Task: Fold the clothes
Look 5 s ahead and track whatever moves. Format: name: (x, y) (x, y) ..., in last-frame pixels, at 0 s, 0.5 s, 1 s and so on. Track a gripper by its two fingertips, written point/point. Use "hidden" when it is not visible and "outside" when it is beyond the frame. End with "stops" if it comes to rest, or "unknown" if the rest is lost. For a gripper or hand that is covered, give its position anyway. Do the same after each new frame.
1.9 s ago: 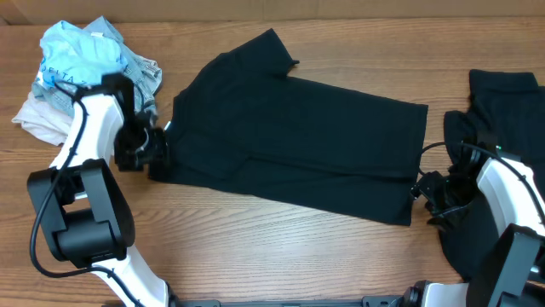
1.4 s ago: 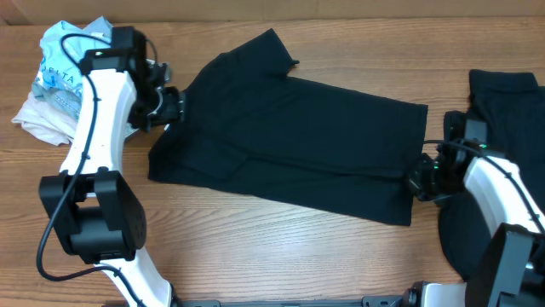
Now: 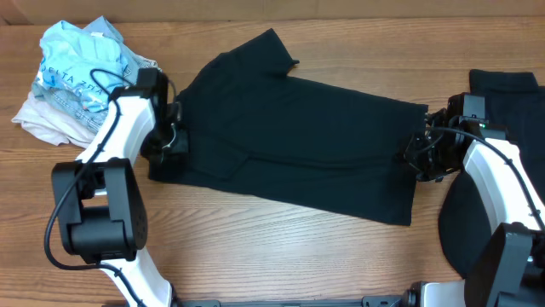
black T-shirt: (288, 139) (283, 143) (269, 157) stops
robot's left gripper: (177, 157)/(177, 157) (173, 178)/(173, 178) (149, 214)/(152, 213) (167, 85)/(205, 85) (192, 59)/(224, 63) (201, 59)/(227, 63) (208, 64)/(230, 68) (215, 71)/(225, 72) (224, 77)/(224, 77) (214, 77)/(214, 77) (207, 86)/(208, 86)
robot's right gripper: (393, 160)/(400, 164) (393, 161)/(399, 165) (397, 138)/(407, 144) (386, 111)/(402, 120) (378, 96)/(395, 104) (379, 105)/(383, 107) (384, 98)/(388, 100) (385, 102)/(389, 105) (387, 96)/(404, 103) (383, 95)/(397, 100) (384, 98)/(384, 98)

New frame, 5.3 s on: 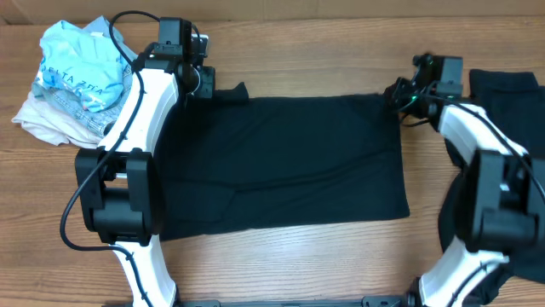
black T-shirt: (268, 161) (269, 169) (269, 179) (269, 184) stops
robot's left gripper: (203, 85)/(203, 85) (196, 134)/(196, 134) (186, 164)/(186, 164) (179, 172)/(179, 172) (179, 174)/(180, 174) stops
robot's right gripper: (387, 94)/(387, 94) (398, 112)/(398, 112) (397, 147)/(397, 148) (406, 162)/(406, 162) (406, 162)/(407, 162) (406, 167)/(407, 168) (406, 169)/(407, 169) (400, 174)/(415, 180) (398, 161)/(417, 169) (387, 152)/(408, 161) (391, 160)/(403, 164)

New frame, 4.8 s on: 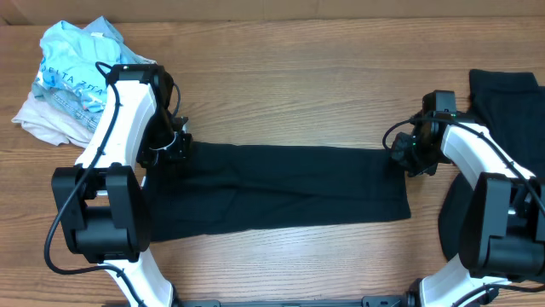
black T-shirt: (269, 187) (269, 186) (270, 185) (270, 185) (269, 185) (261, 182) (256, 180) (256, 181) (256, 182) (251, 186) (293, 180)
robot's left gripper: (177, 178)/(178, 178) (178, 177)/(178, 177) (178, 176)/(178, 176) (171, 170)/(189, 169) (187, 154)/(187, 154) (160, 158)/(160, 157) (159, 139)/(163, 138) (165, 127)/(169, 126) (169, 128)/(175, 127) (170, 132)/(176, 131) (163, 111)/(168, 110)
robot's right gripper: (393, 163)/(400, 166) (396, 158)/(397, 158) (399, 144)/(399, 144) (391, 148)/(403, 152) (394, 147)/(396, 147) (381, 145)/(408, 152) (374, 163)/(394, 170) (382, 170)/(385, 171) (377, 163)/(398, 174) (368, 184)/(369, 185) (413, 162)/(414, 162)

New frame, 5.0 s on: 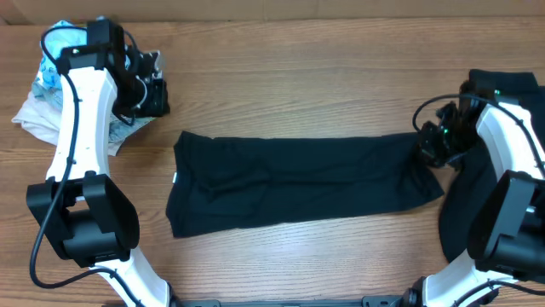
black T-shirt: (293, 180) (267, 182) (263, 182) (259, 182) (256, 182) (256, 182) (253, 180) (235, 170) (247, 166) (276, 175) (285, 180)
robot's left gripper: (163, 111)/(168, 110) (162, 107)/(168, 106) (162, 107)/(168, 106) (158, 109)/(171, 108) (149, 126)/(175, 123) (166, 173)/(200, 165) (189, 183)/(209, 179) (191, 190)/(192, 190) (227, 139)/(228, 139) (279, 154)/(280, 154) (284, 177)/(285, 177)
robot's right gripper: (413, 162)/(414, 162) (336, 171)/(336, 171) (296, 171)/(298, 171) (275, 171)/(290, 171) (294, 170)/(296, 170) (271, 192)/(273, 193) (270, 192)/(272, 193) (280, 194)/(280, 194) (319, 164)/(320, 164) (344, 158)/(345, 159) (347, 169)/(348, 169)

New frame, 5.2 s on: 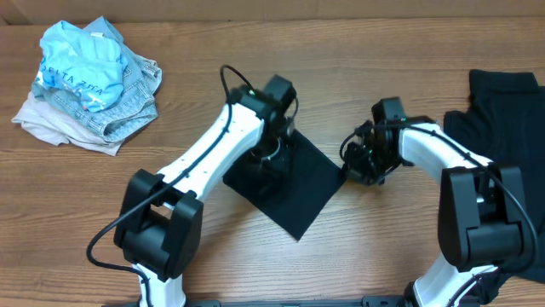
black T-shirt: (284, 181) (289, 183) (292, 183) (289, 181) (289, 180) (289, 181) (289, 182) (289, 183) (292, 185) (298, 187) (307, 184)
robot's left gripper: (277, 174)/(278, 174) (300, 168)/(301, 168) (299, 191)/(317, 196) (263, 147)/(282, 151) (267, 176)/(267, 176) (254, 177)/(255, 177) (207, 137)/(217, 136) (207, 136)/(218, 135) (204, 133)/(217, 132) (224, 136)/(240, 136) (232, 144)/(246, 144)
robot's right gripper: (340, 177)/(341, 178) (337, 182)/(338, 182) (337, 182)/(338, 183) (339, 184)/(341, 185) (339, 143)/(343, 144) (302, 150)/(320, 150) (274, 173)/(294, 162) (266, 171)/(290, 158) (290, 167)/(291, 167) (328, 174)/(329, 174) (353, 157)/(359, 159)

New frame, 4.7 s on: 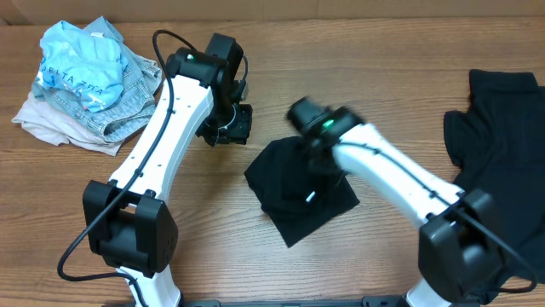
black T-shirt: (300, 188) (313, 181) (313, 181) (317, 184) (318, 185) (319, 186) (324, 187) stops
robot's left gripper: (228, 141)/(243, 141) (234, 145)/(250, 145) (242, 150)/(266, 155) (254, 166)/(269, 169) (252, 171)/(270, 174) (254, 150)/(273, 154) (255, 142)/(275, 147) (252, 141)/(273, 147) (211, 121)/(235, 121) stops
robot's right gripper: (339, 167)/(340, 167) (356, 169)/(365, 172) (349, 153)/(368, 158) (372, 178)/(373, 179) (367, 175)/(379, 177) (362, 184)/(367, 185) (386, 194)/(386, 194) (383, 189)/(402, 193) (299, 192)/(320, 184) (311, 209)/(311, 209) (309, 217)/(321, 214)

